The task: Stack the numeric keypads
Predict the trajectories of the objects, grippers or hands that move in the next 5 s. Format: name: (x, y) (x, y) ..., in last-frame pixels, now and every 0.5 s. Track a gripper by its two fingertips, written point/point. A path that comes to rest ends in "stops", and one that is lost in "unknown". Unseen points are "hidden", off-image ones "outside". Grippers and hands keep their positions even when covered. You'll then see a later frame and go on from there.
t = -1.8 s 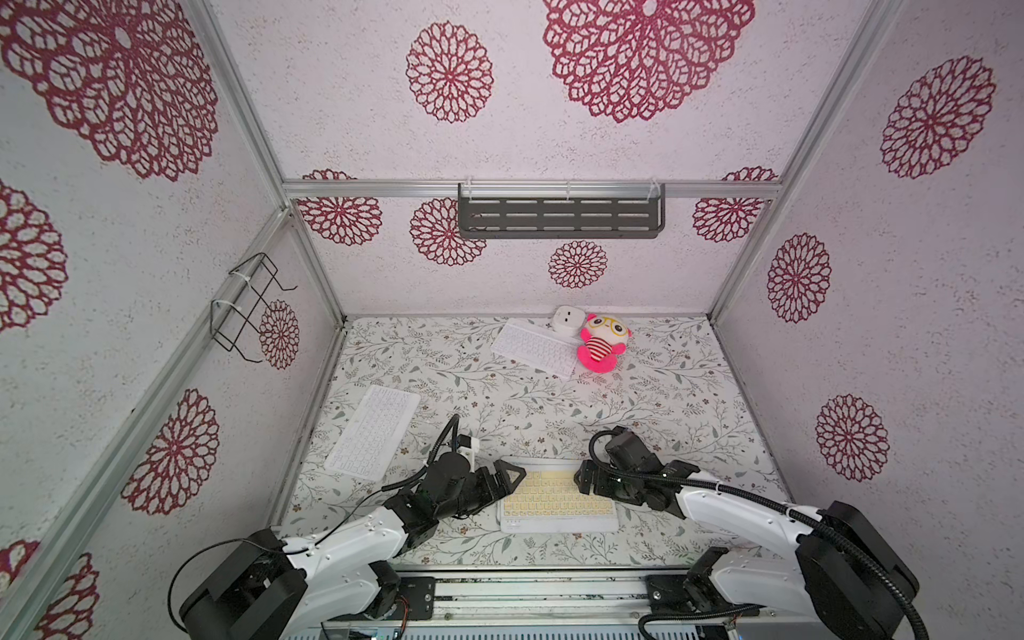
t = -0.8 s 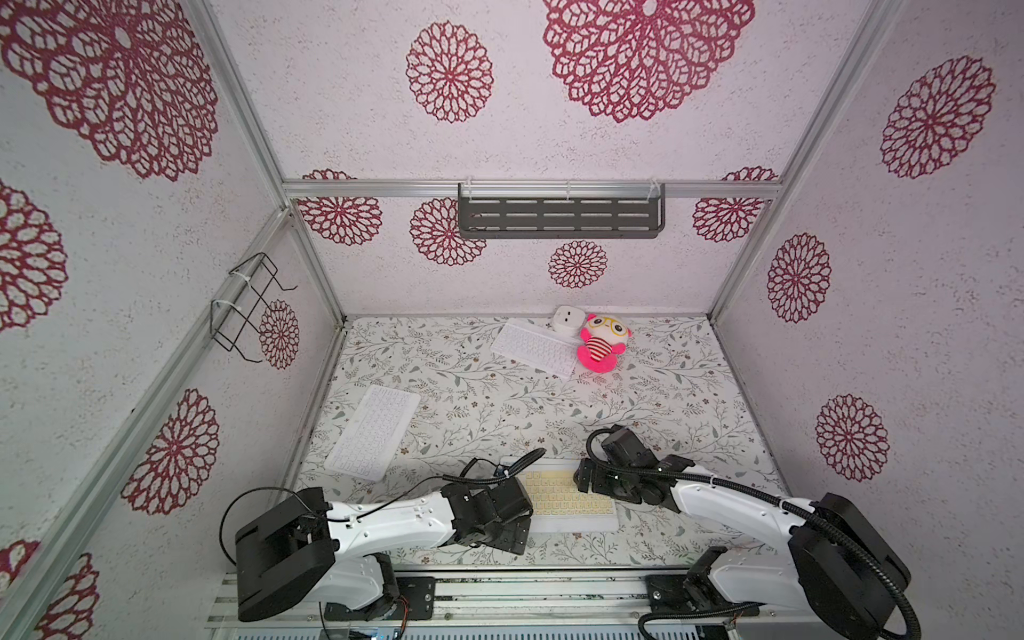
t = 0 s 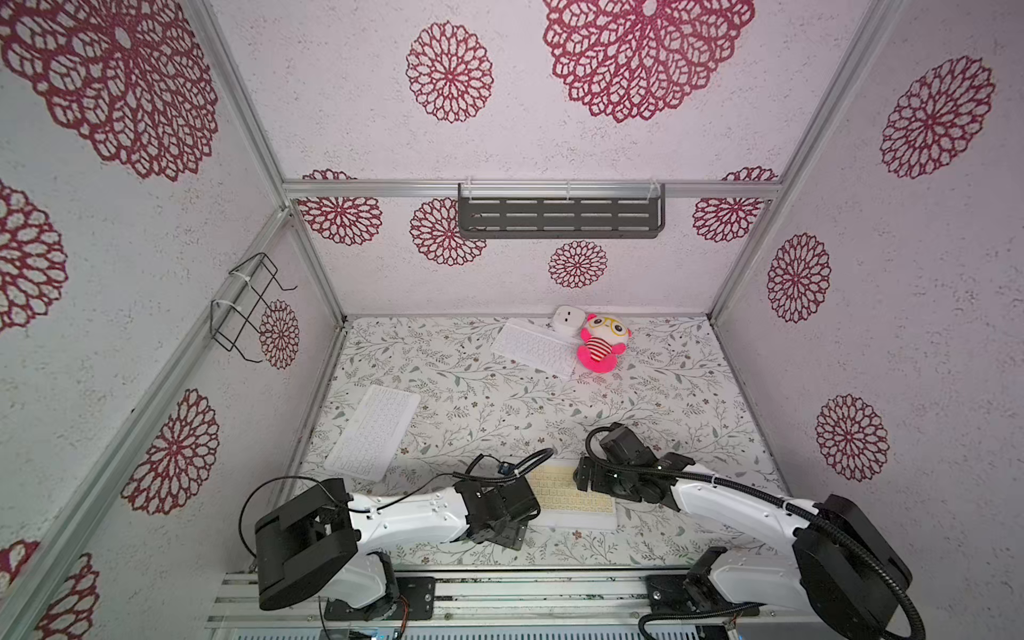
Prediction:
white keyboard: (373, 432) (373, 432) (373, 432) (373, 432) (373, 432) (373, 432) (378, 433) (392, 437) stops
robot's left gripper: (482, 519)/(518, 531) (482, 517)/(521, 531) (416, 447)/(457, 432) (344, 442)/(373, 409) (350, 410)/(375, 382) (352, 409)/(380, 383) (354, 405)/(379, 379) (414, 399)/(440, 377) (355, 393)/(384, 365) (340, 452)/(365, 420) (364, 449)/(394, 424)
robot's right gripper: (575, 477)/(612, 485) (581, 472)/(620, 477) (566, 437)/(604, 440) (540, 408)/(577, 406) (554, 395)/(591, 397) (557, 396)/(593, 399) (560, 399)/(596, 402) (543, 393)/(576, 396) (492, 398)/(522, 396) (461, 407)/(488, 404) (470, 406)/(496, 403)

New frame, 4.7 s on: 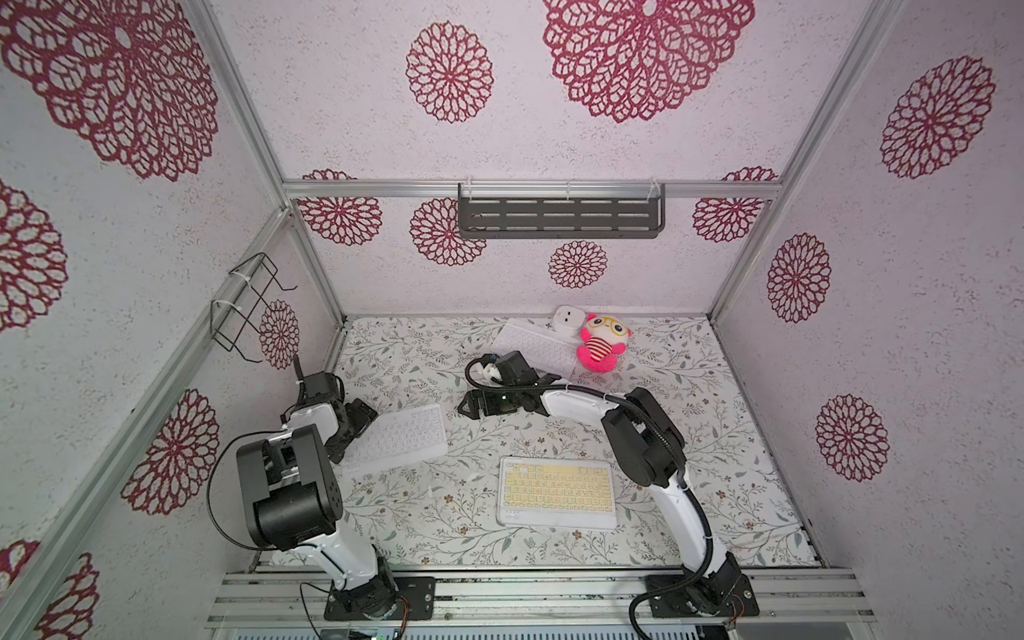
white keyboard: (394, 438) (402, 436) (406, 435) (408, 434) (418, 430) (457, 414) (496, 402) (533, 414) (541, 416) (550, 416) (550, 416)
robot's left gripper: (344, 450)/(370, 419) (374, 451)/(405, 425) (365, 446)/(394, 417) (342, 460)/(370, 430) (366, 447)/(399, 423) (417, 426)/(450, 408) (449, 404)/(481, 389) (491, 410)/(524, 399) (502, 423)/(537, 413) stops
robot's right gripper: (461, 408)/(487, 404) (481, 402)/(508, 401) (495, 403)/(521, 404) (494, 404)/(520, 405) (494, 404)/(520, 405) (501, 401)/(526, 403) (516, 403)/(542, 404) (552, 428)/(583, 430) (567, 423)/(600, 427) (570, 403)/(603, 407) (562, 403)/(593, 405)

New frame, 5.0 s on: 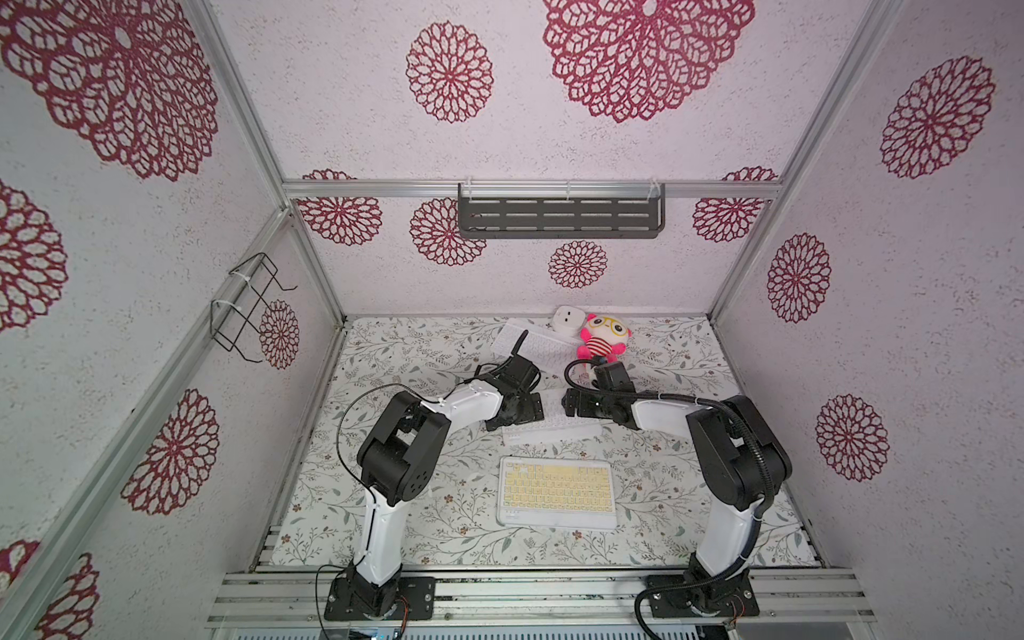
robot's left gripper: (502, 422)/(537, 414) (499, 422)/(535, 416) (497, 421)/(532, 416) (491, 415)/(526, 410) (516, 404)/(549, 397) (521, 404)/(553, 396) (522, 404)/(554, 396) (512, 409)/(543, 399) (510, 414)/(543, 403) (509, 421)/(543, 411) (510, 421)/(544, 412)
robot's right gripper: (562, 403)/(593, 405) (562, 408)/(591, 412) (564, 404)/(588, 412) (562, 407)/(576, 416) (554, 422)/(561, 433) (575, 407)/(597, 419) (590, 423)/(616, 440) (582, 397)/(608, 412) (583, 408)/(612, 419) stops

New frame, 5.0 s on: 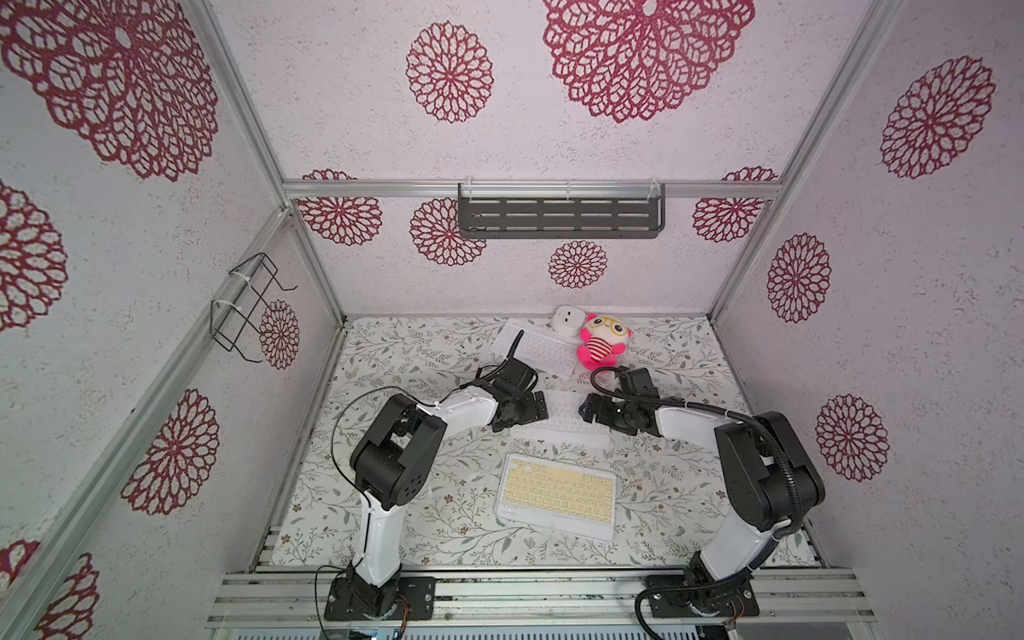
white keyboard: (560, 418) (560, 418) (562, 418) (560, 413) (554, 410) (551, 407) (557, 405) (568, 404) (577, 404) stops
robot's left gripper: (510, 421)/(544, 412) (511, 421)/(545, 412) (515, 420)/(548, 411) (514, 418)/(548, 410) (506, 414)/(541, 407) (498, 407)/(532, 400) (511, 402)/(543, 395) (520, 404)/(552, 395) (528, 406)/(559, 397) stops
robot's right gripper: (580, 411)/(611, 421) (575, 416)/(609, 423) (577, 418)/(613, 425) (574, 409)/(606, 417) (572, 407)/(598, 416) (573, 404)/(589, 418) (562, 412)/(570, 427) (574, 411)/(586, 425) (601, 409)/(610, 425) (613, 416)/(615, 423) (614, 415)/(614, 417)

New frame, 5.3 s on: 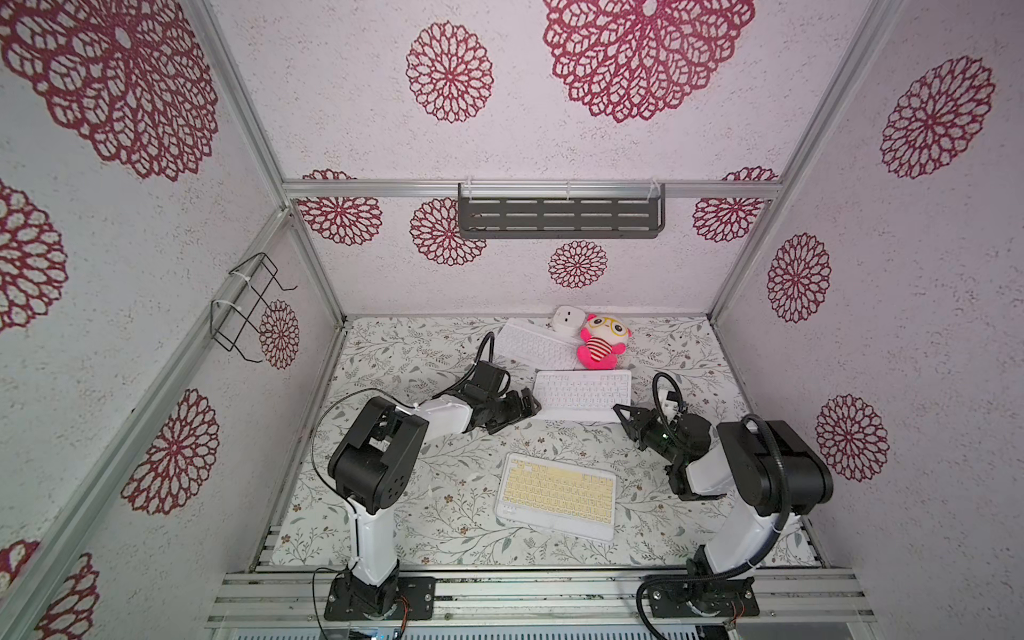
white keyboard: (582, 395) (582, 379) (579, 377) (576, 371) (573, 382) (571, 430) (570, 477) (565, 489) stops
robot's left gripper: (511, 419)/(539, 406) (520, 402)/(543, 387) (540, 382)/(550, 371) (542, 371)/(543, 368) (541, 376)/(541, 374) (533, 416)/(534, 414) (538, 467)/(539, 466) (534, 474)/(535, 473) (531, 476)/(532, 475) (530, 481)/(534, 478) (525, 482)/(536, 474)
robot's right gripper: (616, 406)/(616, 408) (618, 390)/(619, 392) (616, 391)/(617, 392) (616, 387)/(616, 389) (610, 383)/(620, 399) (617, 409)/(643, 428) (603, 452)/(634, 468) (592, 469)/(623, 485) (588, 472)/(619, 488) stops

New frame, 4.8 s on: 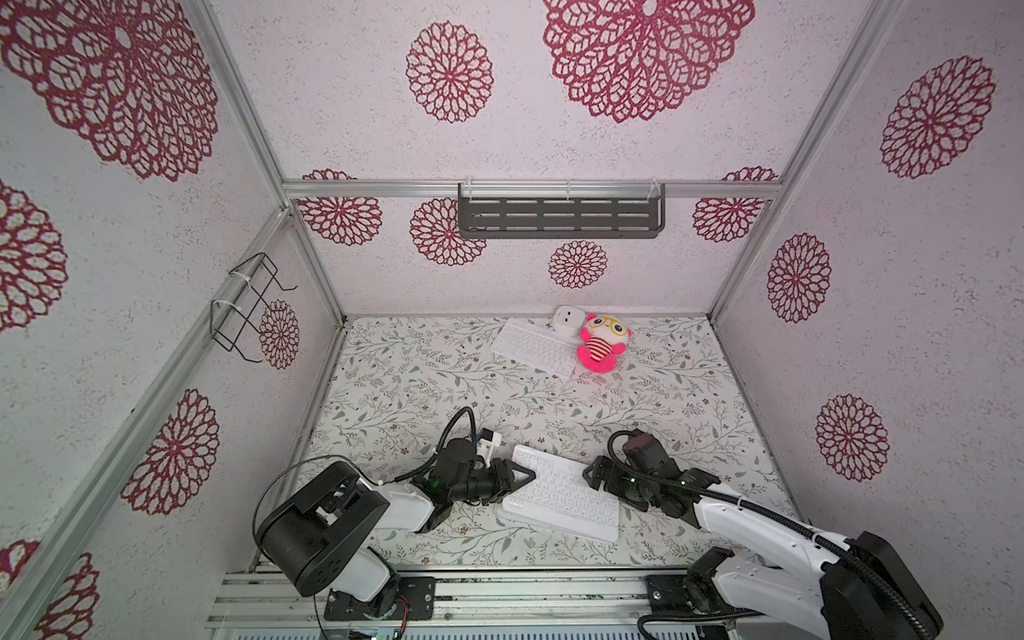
white keyboard: (536, 347) (536, 347) (536, 347) (536, 347) (536, 347) (536, 347) (534, 347) (534, 351) (538, 373) (542, 394) (549, 411)
robot's left gripper: (528, 482)/(535, 476) (518, 485)/(536, 471) (509, 481)/(532, 467) (486, 455)/(518, 444) (474, 391)/(509, 382) (467, 362)/(497, 350) (473, 342)/(496, 325) (492, 339)/(514, 323) (493, 350)/(517, 335) (501, 389)/(529, 375) (504, 414)/(535, 401)
robot's right gripper: (584, 475)/(616, 490) (584, 475)/(616, 491) (584, 474)/(617, 489) (588, 470)/(624, 483) (576, 410)/(610, 421) (562, 379)/(592, 392) (555, 355)/(582, 368) (549, 346)/(574, 358) (549, 355)/(576, 364) (560, 398)/(591, 406) (568, 410)/(601, 417)

